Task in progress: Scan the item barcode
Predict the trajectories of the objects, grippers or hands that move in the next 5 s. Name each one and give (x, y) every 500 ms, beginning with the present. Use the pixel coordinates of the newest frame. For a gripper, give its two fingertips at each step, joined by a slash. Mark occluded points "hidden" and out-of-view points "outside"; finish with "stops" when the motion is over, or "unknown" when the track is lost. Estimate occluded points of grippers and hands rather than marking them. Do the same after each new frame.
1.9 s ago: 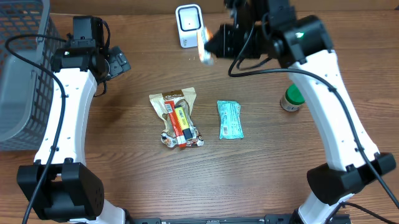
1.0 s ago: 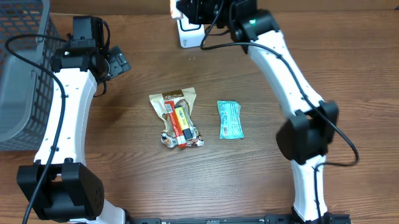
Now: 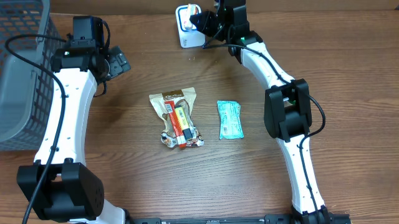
small orange and white packet: (191, 17) (210, 32) (229, 48) (248, 63) (272, 88) (284, 99) (287, 100) (289, 101) hidden hidden hidden
teal wipes packet: (230, 119) (230, 119) (230, 119) (230, 119) (230, 119) (230, 119) (230, 119) (230, 119) (228, 119) (225, 119) (222, 119)
jar with green lid: (294, 98) (294, 98) (294, 98) (294, 98) (296, 99) (303, 101) (312, 103) (314, 104) stops
robot's right gripper: (193, 16)/(193, 16) (198, 9)/(198, 9) (213, 8)/(213, 8) (251, 62)/(251, 62) (275, 91)/(275, 91) (297, 93)/(297, 93) (297, 93)/(306, 93) (275, 96)/(285, 98) (252, 111)/(262, 112) (245, 127)/(254, 127) (231, 130)/(240, 131)

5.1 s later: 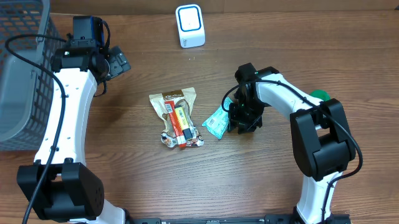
teal wipes packet: (221, 119) (222, 119) (222, 118) (222, 118) (222, 118) (222, 118) (222, 118) (222, 117) (222, 114) (223, 108) (229, 112)
robot's right gripper: (231, 131)/(240, 132) (232, 114)/(243, 115) (230, 98)/(248, 98) (230, 101)/(249, 101) (229, 101)/(249, 101) (232, 100)/(251, 100) (231, 110)/(248, 112) (233, 111)/(240, 112) (236, 111)/(237, 111) (236, 96)/(236, 96) (244, 102)/(244, 102)

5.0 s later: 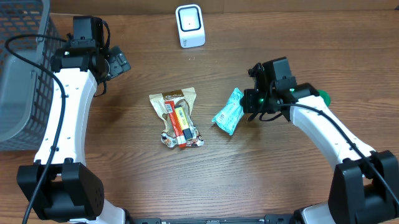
teal wipes packet: (229, 112) (233, 116) (233, 118) (232, 118) (232, 118) (232, 118) (232, 116) (229, 103) (222, 65) (216, 28) (209, 5)
robot's right gripper: (244, 102)/(244, 102) (247, 108)/(250, 108) (245, 110)/(261, 112) (240, 113)/(253, 118) (240, 113)/(250, 117) (243, 111)/(252, 116) (245, 112)/(245, 112) (243, 100)/(244, 100) (239, 85)/(240, 85) (255, 20)/(255, 20) outside

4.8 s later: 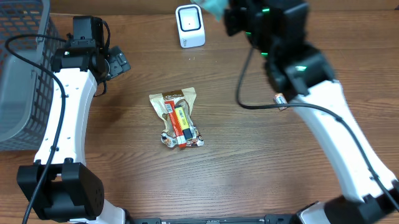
teal wipes packet: (212, 5) (206, 6) (200, 6) (195, 10) (189, 22) (189, 25) (235, 78) (257, 99) (267, 107) stops
robot's right gripper: outside outside outside (199, 9)/(199, 9) (189, 22)/(189, 21) (187, 25)/(187, 25) (236, 48)/(236, 48) (270, 94)/(271, 93) (250, 90)/(278, 86) (220, 104)/(246, 102) (214, 102)/(240, 99)

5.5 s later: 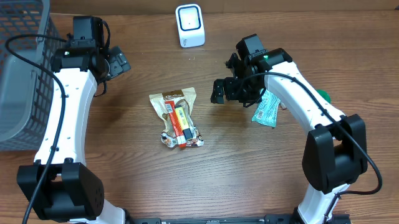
robot's right gripper: (214, 102)/(240, 100) (210, 97)/(235, 95) (207, 106)/(223, 105) (198, 121)/(215, 116) (195, 121)/(209, 116) (183, 130)/(195, 125) (186, 134)/(195, 130) stops

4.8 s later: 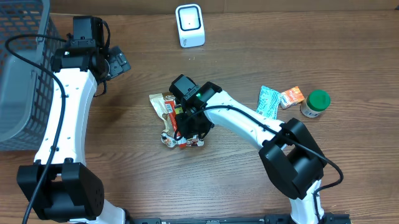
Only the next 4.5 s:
yellow highlighter with dark cap: (184, 123) (196, 119) hidden hidden (219, 111) (219, 111) hidden hidden hidden hidden
robot's right gripper: (185, 134)/(193, 131) (197, 129)/(202, 127) (216, 116)/(221, 114) (220, 122)/(227, 119) (224, 111)/(240, 109) (223, 124)/(233, 124) (225, 125)/(230, 125) (234, 118)/(239, 118) (227, 120)/(232, 118) (233, 121)/(237, 119)

